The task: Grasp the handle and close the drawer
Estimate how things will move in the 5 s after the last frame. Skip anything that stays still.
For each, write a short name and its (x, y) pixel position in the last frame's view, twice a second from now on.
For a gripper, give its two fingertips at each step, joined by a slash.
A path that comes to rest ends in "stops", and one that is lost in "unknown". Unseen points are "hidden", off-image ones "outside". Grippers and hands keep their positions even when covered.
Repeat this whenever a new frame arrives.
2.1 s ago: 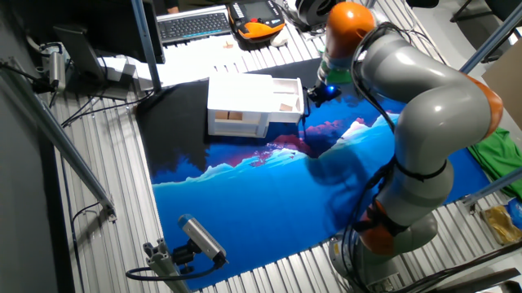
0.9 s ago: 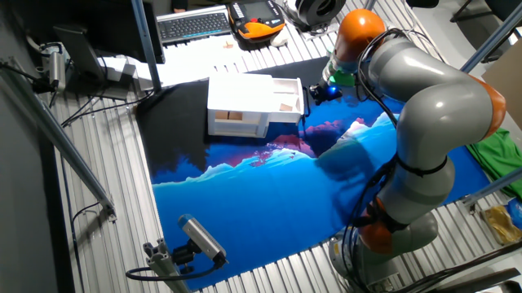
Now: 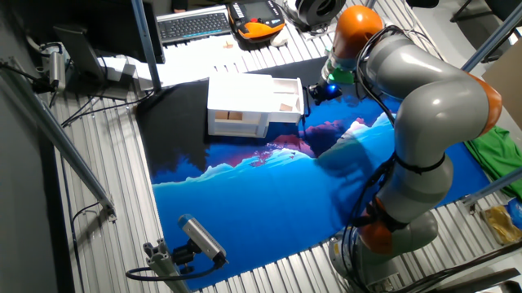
gripper: (316, 102)/(316, 102) (313, 102)/(316, 102) (311, 101)/(318, 102) (312, 101)/(314, 101) (312, 100)/(314, 101) (312, 99)/(314, 99) (311, 96)/(313, 97) (310, 95)/(312, 96) (309, 95)/(312, 95) stops

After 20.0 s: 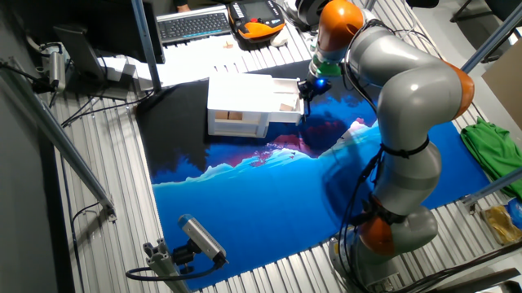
white drawer with black handle: (277, 101) (277, 101) (277, 100) (276, 100) (275, 99) (273, 98) (270, 98) (265, 98) (262, 99) (261, 100) (258, 101)
gripper: (303, 98)/(310, 98) (305, 98)/(307, 98) (305, 98)/(307, 98) (305, 97)/(306, 97) (304, 96)/(306, 96) (302, 95)/(303, 95) (299, 95)/(301, 95) (295, 95)/(296, 95) (292, 96)/(293, 96) stops

